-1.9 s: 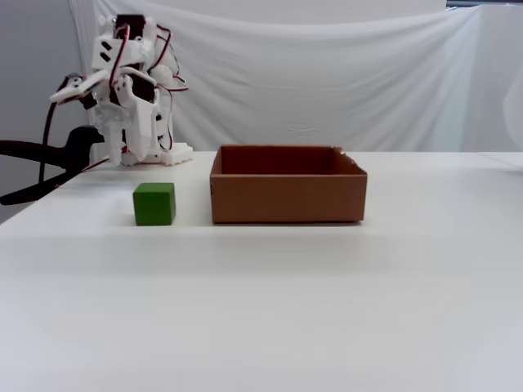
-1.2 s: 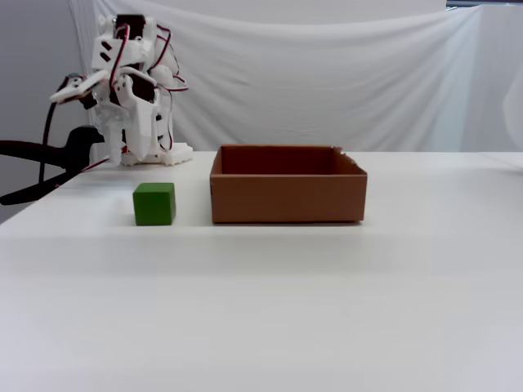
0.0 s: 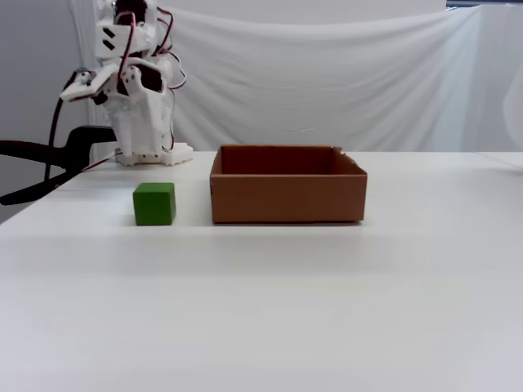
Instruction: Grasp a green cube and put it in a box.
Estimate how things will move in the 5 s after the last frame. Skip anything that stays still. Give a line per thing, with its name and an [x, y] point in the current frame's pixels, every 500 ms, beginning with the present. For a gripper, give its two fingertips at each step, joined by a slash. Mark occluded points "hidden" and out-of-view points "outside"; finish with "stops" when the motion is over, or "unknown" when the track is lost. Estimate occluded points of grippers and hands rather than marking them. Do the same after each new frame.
green cube: [154, 204] [154, 204] [154, 204] [154, 204] [154, 204] [154, 204] [153, 204] [152, 203] [169, 162] [223, 131] [259, 147]
white gripper: [128, 156]/[158, 155] [127, 167]/[165, 166] [126, 178]/[172, 177] [129, 190]/[180, 189] [136, 202]/[184, 200] [136, 202]/[179, 201] [136, 203]/[178, 203] [136, 204]/[176, 204] [151, 164]/[193, 164] [204, 135]/[244, 132] [240, 149]/[278, 146]

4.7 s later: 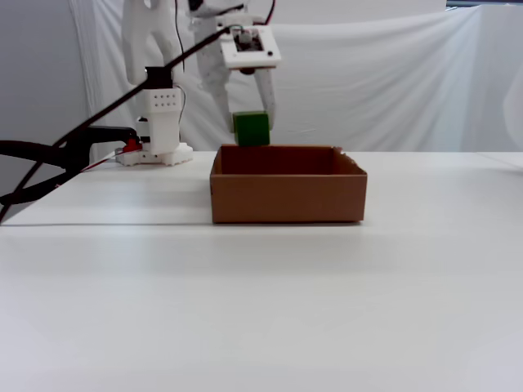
green cube: [251, 129] [265, 159] [276, 183] stops
white gripper: [232, 132]/[270, 130] [246, 160]/[284, 157] [249, 176]/[289, 173] [194, 131]/[237, 130] [127, 154]/[157, 155] [121, 162]/[149, 160] stops

